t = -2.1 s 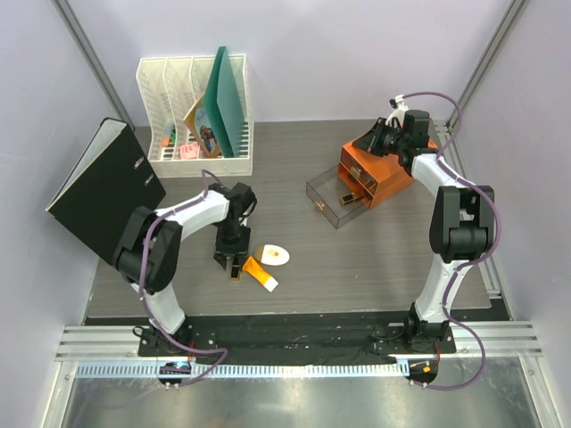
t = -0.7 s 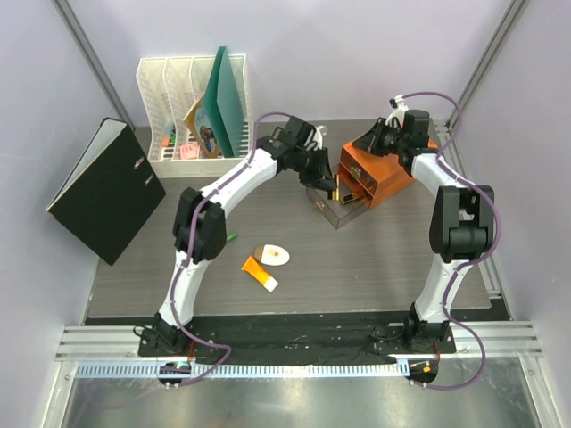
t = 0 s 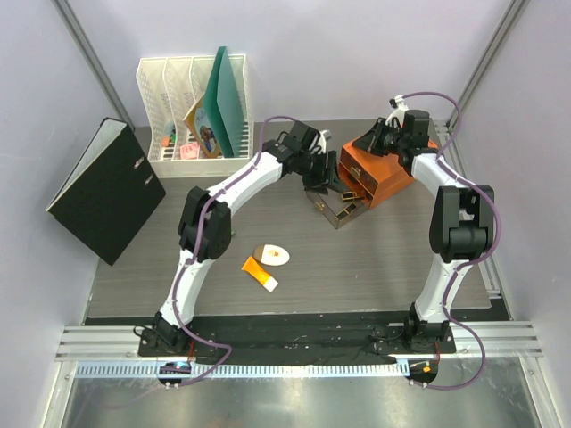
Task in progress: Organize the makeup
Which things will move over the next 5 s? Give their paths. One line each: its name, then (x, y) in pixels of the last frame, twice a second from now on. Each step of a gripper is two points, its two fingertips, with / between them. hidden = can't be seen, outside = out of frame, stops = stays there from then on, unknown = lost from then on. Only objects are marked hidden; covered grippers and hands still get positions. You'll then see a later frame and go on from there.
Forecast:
clear lower drawer: (342, 196) (342, 196) (342, 196) (342, 196) (342, 196) (342, 196) (342, 196) (342, 196) (342, 196) (355, 189) (375, 178)
green lip balm stick: (227, 239) (227, 239) (229, 239) (231, 239) (287, 204) (339, 182) (351, 202) (351, 202) (351, 202) hidden hidden
robot's left gripper: (329, 192)/(341, 190) (240, 228)/(256, 232) (216, 242)/(233, 247) (230, 242)/(231, 242) (284, 176)/(285, 175) (342, 181)/(345, 179) (338, 185)/(348, 181) (309, 191)/(309, 191) (304, 208)/(304, 208) (340, 199)/(340, 199) (360, 196)/(360, 196)

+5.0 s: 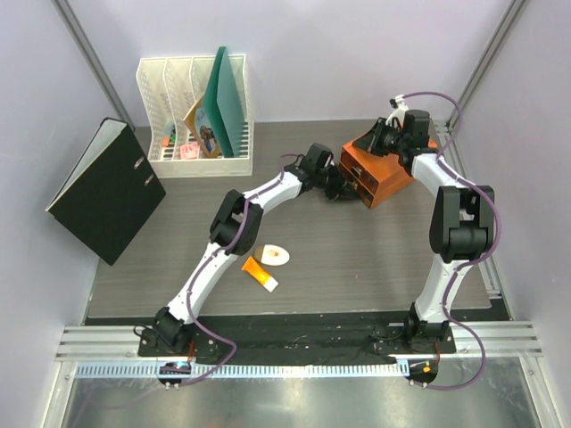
clear upper drawer: (377, 166) (377, 166) (377, 166) (377, 166) (377, 166) (377, 166) (374, 167) (358, 177) (343, 187) (346, 184) (348, 182)
robot's left gripper: (360, 196)/(360, 196) (354, 186)/(358, 183) (341, 162)/(351, 158) (335, 175)/(347, 170) (344, 173)/(356, 167) (348, 175)/(359, 170) (350, 173)/(354, 171) (331, 186)/(334, 184) (308, 200)/(312, 199) (308, 186)/(321, 184) (315, 173)/(330, 172)

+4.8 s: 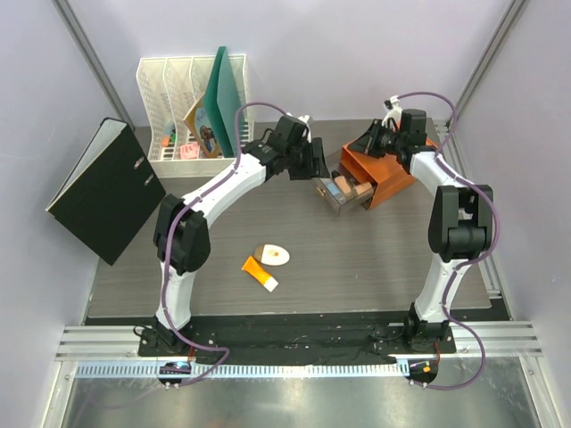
white oval bottle with tan cap: (272, 255) (272, 255) (272, 255) (272, 255) (272, 255) (272, 255) (273, 256) (277, 258) (287, 265) (294, 260) (285, 241)
robot's left gripper: (314, 177)/(328, 175) (311, 169)/(327, 169) (302, 178)/(318, 179) (278, 194)/(295, 196) (260, 209)/(278, 212) (251, 229)/(270, 233) (258, 254)/(280, 262) (267, 252)/(285, 260) (281, 262)/(287, 265) (287, 257)/(291, 258) (277, 238)/(281, 239)
robot's right gripper: (350, 151)/(350, 151) (367, 157)/(367, 157) (370, 153)/(370, 153) (378, 148)/(378, 148) stops

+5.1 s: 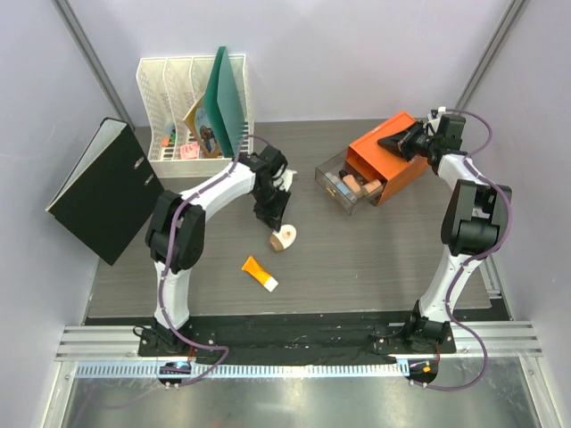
white oval bottle with tan cap: (283, 237) (280, 235) (280, 235) (281, 235) (282, 235) (277, 233) (294, 199) (328, 178) (348, 177) (359, 183) (362, 171)
robot's left gripper: (276, 229)/(280, 230) (279, 201)/(295, 206) (268, 235)/(287, 237) (276, 233)/(296, 236) (271, 231)/(292, 240) (271, 232)/(287, 238) (286, 197)/(304, 202) (321, 177)/(338, 178) (349, 165)/(365, 165) (346, 162)/(372, 162) (296, 175)/(324, 178)

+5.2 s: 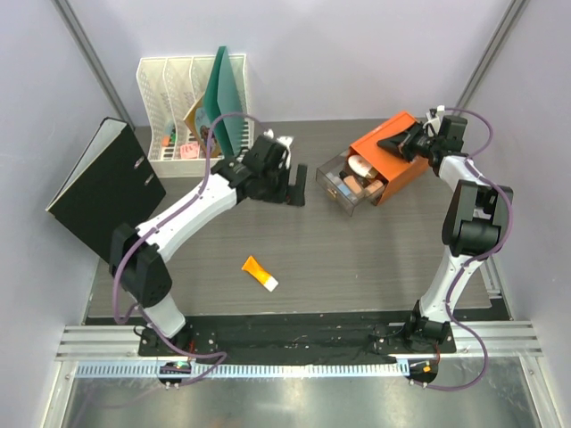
orange tube with white cap: (260, 274) (260, 274) (263, 273) (271, 270) (271, 269) (284, 253) (316, 219) (354, 167) (358, 167) (353, 174) (353, 174)
robot's left gripper: (275, 200)/(304, 204) (242, 266)/(272, 269) (253, 283)/(283, 283) (269, 249)/(297, 252) (257, 258)/(285, 262) (276, 260)/(276, 260) (319, 206)/(319, 206) (353, 150)/(353, 150) (349, 158)/(357, 153) (340, 157)/(351, 151) (319, 185)/(319, 185)

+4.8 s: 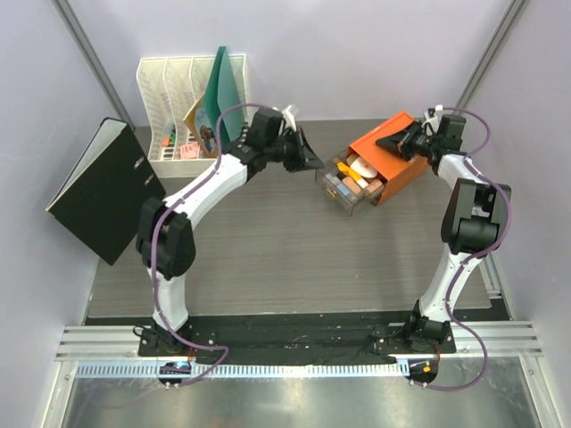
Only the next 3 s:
orange drawer organizer: (392, 158) (392, 158) (392, 158) (393, 160) (399, 173) (390, 182) (390, 182)
clear lower drawer: (381, 174) (381, 174) (381, 174) (382, 176) (385, 189) (377, 198) (377, 199)
clear upper drawer: (352, 180) (354, 179) (376, 165) (384, 163) (390, 175) (381, 185) (381, 185)
robot's left gripper: (324, 166)/(324, 166) (328, 198)/(328, 198) (357, 178)/(357, 178) (357, 182)/(357, 182) (311, 145)/(325, 137) (265, 201)/(291, 198) (246, 201)/(275, 201)
robot's right gripper: (377, 150)/(377, 150) (377, 150)/(377, 150) (377, 150)/(377, 150) (377, 149)/(377, 149) (384, 161)/(384, 161) (349, 188)/(372, 188) (341, 196)/(369, 190)

